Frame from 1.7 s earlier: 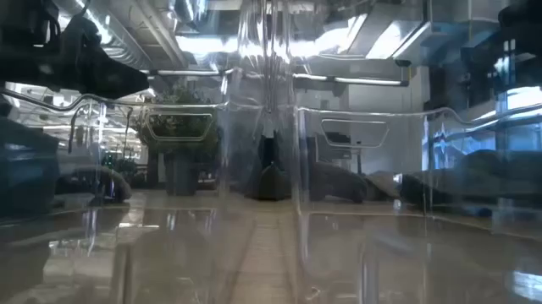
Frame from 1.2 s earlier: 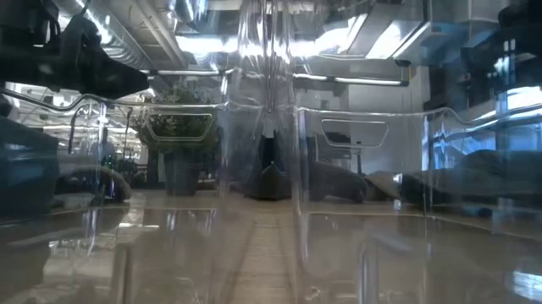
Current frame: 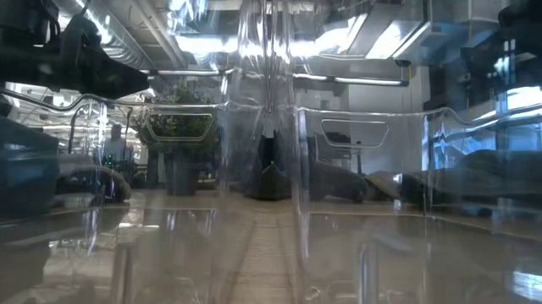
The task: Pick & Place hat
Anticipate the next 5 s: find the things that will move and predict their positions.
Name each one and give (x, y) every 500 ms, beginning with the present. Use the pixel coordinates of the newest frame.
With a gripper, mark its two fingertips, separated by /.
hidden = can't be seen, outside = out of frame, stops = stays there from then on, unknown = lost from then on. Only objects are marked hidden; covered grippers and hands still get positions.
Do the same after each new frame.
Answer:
left gripper: (148, 86)/(147, 77) (148, 86)/(147, 77) (148, 86)/(147, 77) (148, 86)/(147, 77) (149, 86)/(147, 77) (149, 86)/(147, 77) (149, 86)/(147, 77) (149, 86)/(147, 77) (149, 86)/(147, 77) (150, 85)/(148, 74) (151, 77)/(148, 65)
right gripper: (462, 54)/(464, 72) (450, 43)/(447, 64) (439, 32)/(430, 56) (433, 44)/(422, 64) (432, 72)/(420, 85) (430, 100)/(418, 105) (430, 152)/(413, 153) (427, 175)/(409, 173) (428, 182)/(405, 178) (421, 181)/(403, 177) (409, 175)/(398, 173)

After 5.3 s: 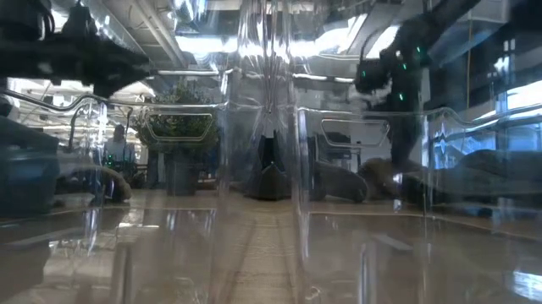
tan baseball cap: (391, 179) (355, 109) (313, 54) (281, 46) (275, 38) (271, 24) (271, 17) (271, 12) stops
left gripper: (152, 73)/(148, 59) (143, 36)/(141, 19) outside outside outside outside outside (250, 19)/(245, 6) (254, 21)/(250, 8) stops
right gripper: (401, 171)/(395, 170) (363, 80)/(357, 78) (325, 25)/(321, 23) (292, 15)/(288, 12) (284, 8)/(279, 5) outside outside outside outside outside outside

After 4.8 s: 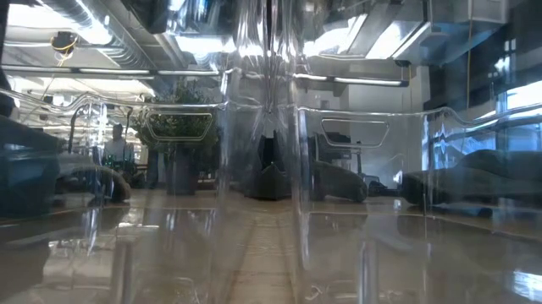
tan baseball cap: (271, 8) (273, 8) (281, 12) (288, 23) (294, 32) (295, 32) (295, 32) (295, 32) (297, 32) (308, 31) (331, 13)
left gripper: (254, 21)/(250, 8) (254, 21)/(250, 8) (254, 21)/(250, 8) (253, 30)/(250, 18) (252, 38)/(250, 25) (252, 38)/(250, 25) (252, 38)/(250, 25) (252, 38)/(250, 25) (246, 39)/(248, 22) outside outside

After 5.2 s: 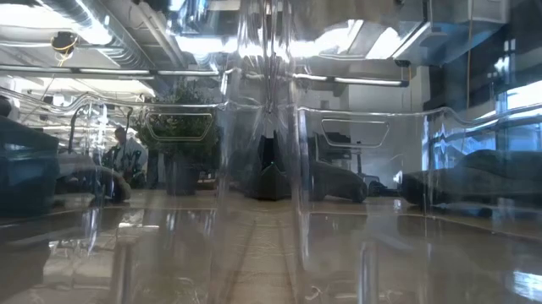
tan baseball cap: (343, 2) (354, 4) (371, 13) (377, 17) (390, 63) (383, 88) (380, 98) (384, 122) (385, 127) stops

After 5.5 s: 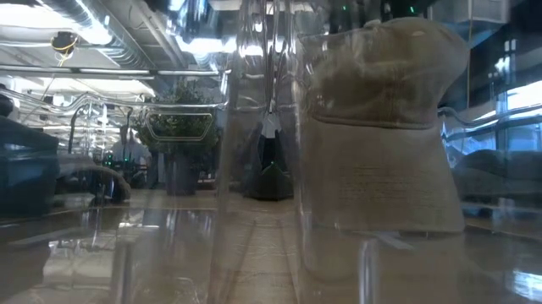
dark green baseball cap: (305, 181) (305, 181) (305, 181) (305, 181) (301, 161) (305, 60) (305, 27) stops
left gripper: (227, 35)/(234, 21) (233, 66)/(244, 52) (237, 97)/(251, 84) (237, 97)/(251, 84) (236, 92)/(249, 80) (237, 57)/(250, 44) (245, 49)/(256, 33) (250, 47)/(257, 33) (251, 45)/(257, 34) stops
right gripper: (385, 63)/(347, 59) (343, 118)/(315, 114) (307, 160)/(284, 159) (290, 176)/(275, 173) (285, 135)/(277, 133) (306, 35)/(299, 33) (310, 8)/(304, 5) (309, 7)/(303, 4) (312, 8)/(304, 4) (315, 9)/(305, 4) (318, 10)/(307, 3)

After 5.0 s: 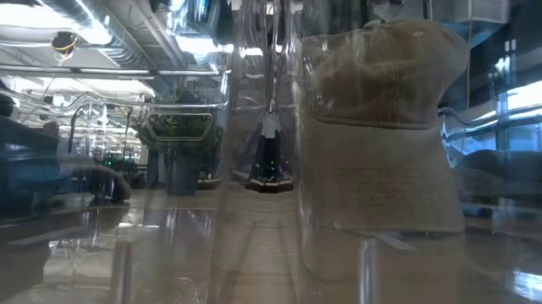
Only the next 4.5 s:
dark green baseball cap: (303, 24) (283, 16) hidden hidden (171, 10) (160, 25) (147, 43) (154, 83) (154, 84) (135, 125)
left gripper: (251, 42)/(256, 35) (238, 17)/(244, 12) outside outside outside outside outside outside outside outside

